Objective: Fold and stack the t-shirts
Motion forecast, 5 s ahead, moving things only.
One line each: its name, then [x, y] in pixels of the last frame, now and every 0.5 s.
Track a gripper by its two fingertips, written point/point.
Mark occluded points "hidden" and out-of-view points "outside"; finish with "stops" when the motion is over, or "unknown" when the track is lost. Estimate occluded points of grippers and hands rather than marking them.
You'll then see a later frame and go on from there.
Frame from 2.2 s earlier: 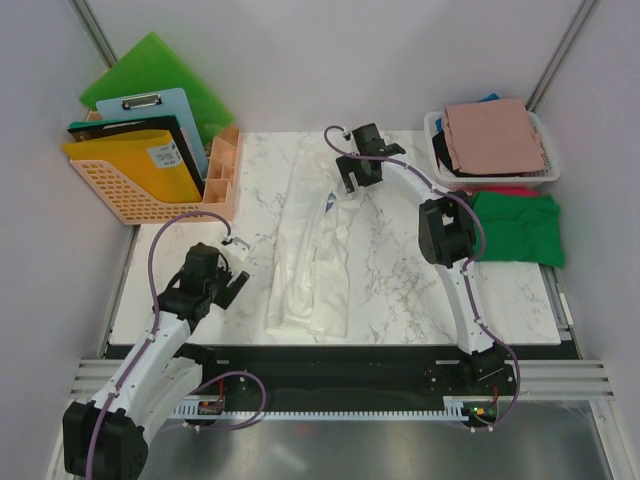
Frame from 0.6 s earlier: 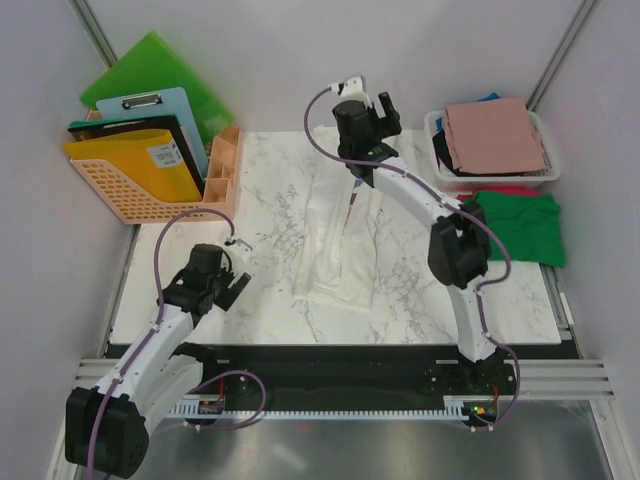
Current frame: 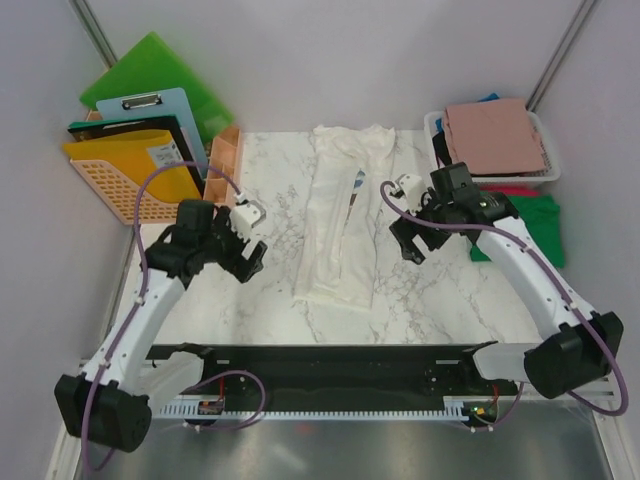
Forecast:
robot's left gripper: [238, 243]/[261, 267] [283, 281]/[293, 308] [293, 283]/[301, 313] [248, 256]/[268, 282] [242, 259]/[263, 285] [240, 262]/[261, 287] [239, 265]/[260, 290] [235, 269]/[256, 293] [233, 271]/[255, 295] [245, 269]/[264, 294] [278, 247]/[293, 265]
robot's right gripper: [403, 254]/[425, 229] [400, 276]/[420, 253] [373, 283]/[388, 260] [324, 298]/[331, 271] [317, 296]/[317, 293] [323, 312]/[328, 289] [315, 302]/[318, 275] [314, 302]/[315, 296] [312, 309]/[315, 281] [356, 229]/[378, 199] [385, 205]/[409, 192]

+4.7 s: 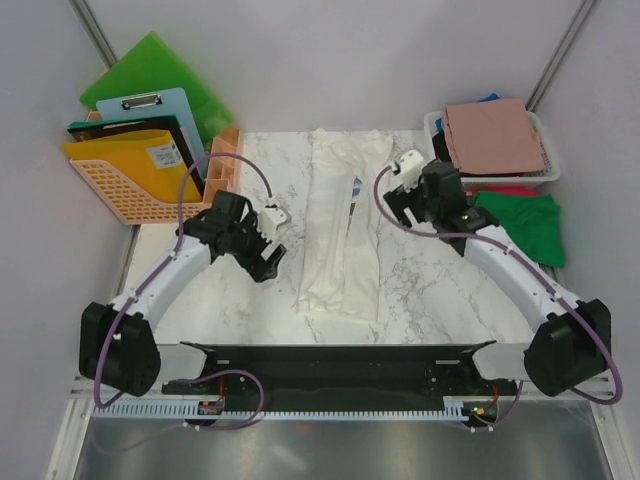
white t-shirt: [345, 223] [345, 223] [345, 223] [345, 223] [345, 223] [345, 223] [345, 223] [345, 225] [345, 241] [344, 256] [344, 237]
robot's left gripper: [258, 251]/[276, 275] [283, 246]/[297, 259] [283, 274]/[295, 284] [286, 285]/[298, 296] [243, 236]/[268, 257] [146, 228]/[185, 228] [145, 230]/[184, 230] [145, 231]/[184, 232] [149, 232]/[187, 234] [151, 234]/[189, 236] [156, 239]/[193, 241]
robot's right gripper: [401, 210]/[430, 189] [378, 208]/[399, 199] [393, 258]/[411, 246] [386, 291]/[400, 277] [363, 296]/[372, 265] [329, 318]/[333, 285] [334, 329]/[338, 297] [333, 311]/[333, 311] [333, 332]/[333, 332] [336, 339]/[336, 339] [333, 279]/[333, 279]

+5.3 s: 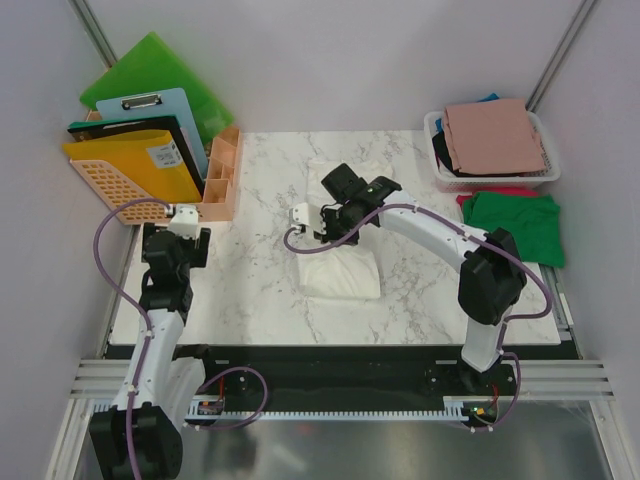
robot's left gripper: [156, 240]/[193, 242] [159, 243]/[196, 246] [162, 244]/[198, 248] [164, 244]/[200, 249] [165, 245]/[201, 250] [165, 245]/[201, 250] [166, 245]/[201, 250] [166, 245]/[201, 250] [166, 246]/[202, 251] [168, 247]/[203, 253] [170, 250]/[205, 257]
robot's right gripper: [334, 244]/[334, 244] [345, 232]/[345, 232] [344, 229]/[345, 212] [332, 219]/[335, 199] [330, 228]/[334, 209] [327, 225]/[332, 205] [333, 241]/[337, 223] [334, 232]/[334, 232] [328, 233]/[328, 233] [322, 229]/[322, 229] [354, 219]/[369, 190]

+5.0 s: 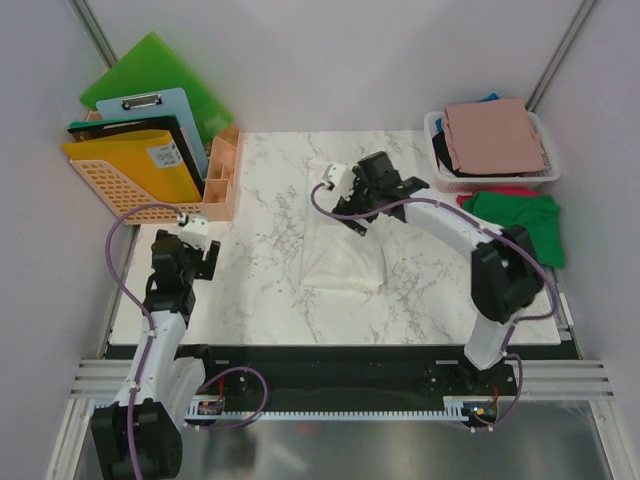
robot's left gripper: [170, 250]/[205, 256] [183, 214]/[217, 227] [194, 230]/[227, 244] [188, 232]/[221, 242] [184, 237]/[218, 246] [183, 241]/[217, 249] [184, 242]/[218, 250] [184, 242]/[218, 250] [185, 243]/[219, 252] stops
robot's right gripper: [349, 225]/[362, 196] [395, 204]/[421, 176] [429, 234]/[461, 211] [396, 244]/[418, 228] [370, 247]/[384, 239] [359, 239]/[371, 233] [361, 231]/[375, 223] [365, 244]/[378, 236] [370, 248]/[370, 248] [350, 241]/[350, 241] [348, 221]/[348, 221]

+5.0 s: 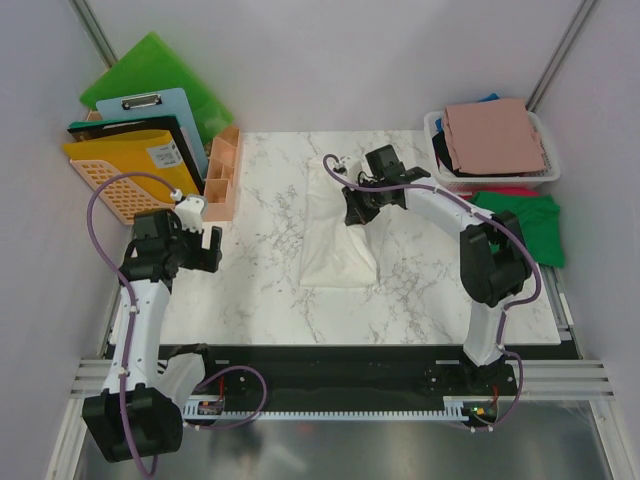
robot's right gripper: [348, 221]/[348, 221] [356, 231]/[375, 214] [371, 220]/[386, 207] [365, 243]/[375, 236] [372, 235]/[372, 235] [371, 238]/[392, 223] [374, 235]/[397, 217] [352, 239]/[375, 225] [360, 227]/[386, 213] [343, 229]/[368, 210] [332, 242]/[356, 227]

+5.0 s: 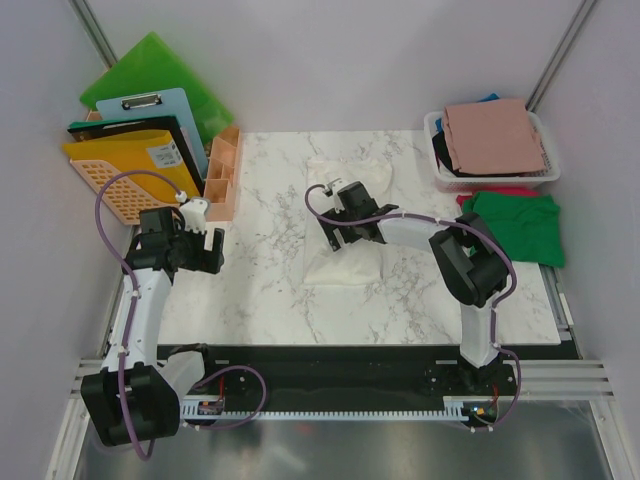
white t-shirt: [346, 221] [346, 221] [346, 221] [346, 221] [346, 221] [346, 221] [346, 221] [346, 221] [346, 225] [345, 242] [340, 281]
robot's left gripper: [190, 252]/[222, 260] [190, 252]/[222, 260] [209, 235]/[238, 249] [279, 172]/[300, 190] [287, 200]/[305, 205] [261, 203]/[280, 207] [192, 160]/[228, 174] [165, 200]/[204, 208] [159, 201]/[198, 208] [154, 199]/[193, 205] [151, 199]/[190, 204]
robot's right gripper: [332, 242]/[356, 227] [334, 239]/[359, 223] [377, 178]/[409, 157] [386, 201]/[408, 188] [383, 190]/[404, 184] [390, 208]/[411, 197] [360, 268]/[368, 238] [343, 291]/[344, 260] [343, 286]/[344, 275] [343, 303]/[343, 303] [342, 345]/[342, 344]

